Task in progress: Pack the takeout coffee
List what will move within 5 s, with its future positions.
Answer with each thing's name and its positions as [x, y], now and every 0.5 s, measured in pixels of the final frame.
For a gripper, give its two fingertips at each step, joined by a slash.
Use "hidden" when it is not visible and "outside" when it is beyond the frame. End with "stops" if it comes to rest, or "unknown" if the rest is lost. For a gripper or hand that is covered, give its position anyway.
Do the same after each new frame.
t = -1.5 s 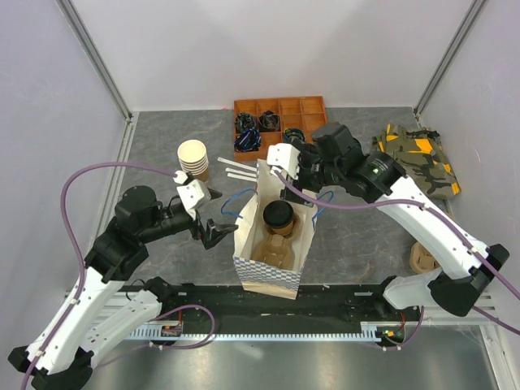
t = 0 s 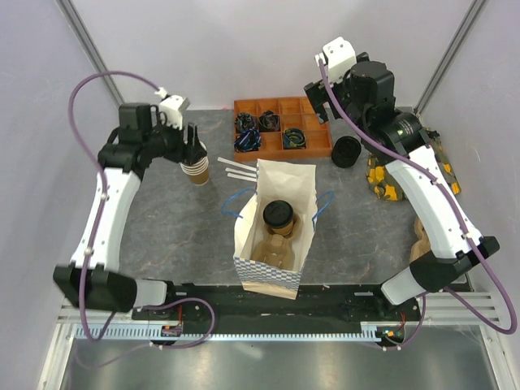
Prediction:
white wrapped straw: [255, 180] [255, 180] [255, 180] [255, 180] [255, 180] [255, 180] [255, 180] [255, 180] [254, 182] [249, 181] [245, 166]
robot's left gripper: [190, 146]/[206, 152] [221, 150]/[224, 157] [234, 166]/[234, 169] [235, 174]/[234, 177] [239, 170]/[239, 173] [242, 174]/[241, 177] [242, 176]/[241, 179] [241, 176]/[240, 180] [240, 180]/[240, 180] [236, 187]/[236, 187] [228, 176]/[228, 176]
robot's right gripper: [320, 99]/[352, 80] [327, 112]/[358, 93] [330, 120]/[361, 101] [331, 123]/[362, 104] [332, 125]/[363, 106] [334, 126]/[365, 107] stops

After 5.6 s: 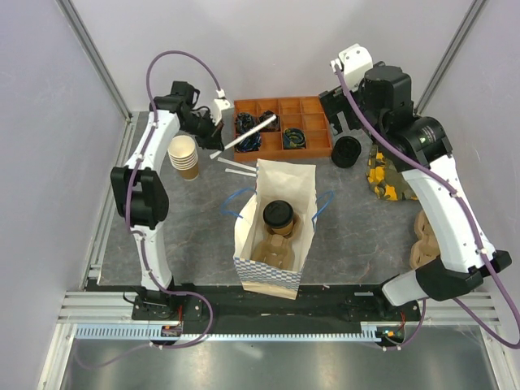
white wrapped straw: [243, 136] [251, 111] [259, 86] [268, 78] [281, 80] [307, 102] [316, 152] [305, 195] [301, 226] [300, 237] [300, 241]
robot's left gripper: [224, 149]/[224, 149] [225, 105]/[225, 105] [242, 102]/[242, 102] [250, 110]/[250, 110] [255, 117]/[255, 117] [230, 106]/[249, 127] [209, 119]/[230, 133] [208, 128]/[229, 142] [209, 135]/[230, 148] stops
robot's right gripper: [334, 111]/[367, 93] [321, 76]/[357, 63] [298, 49]/[328, 39] [286, 43]/[305, 39] [293, 44]/[293, 44] [322, 58]/[322, 58] [319, 122]/[319, 122] [300, 160]/[300, 160] [294, 189]/[294, 189] [293, 192]/[298, 188] [291, 165]/[313, 148]

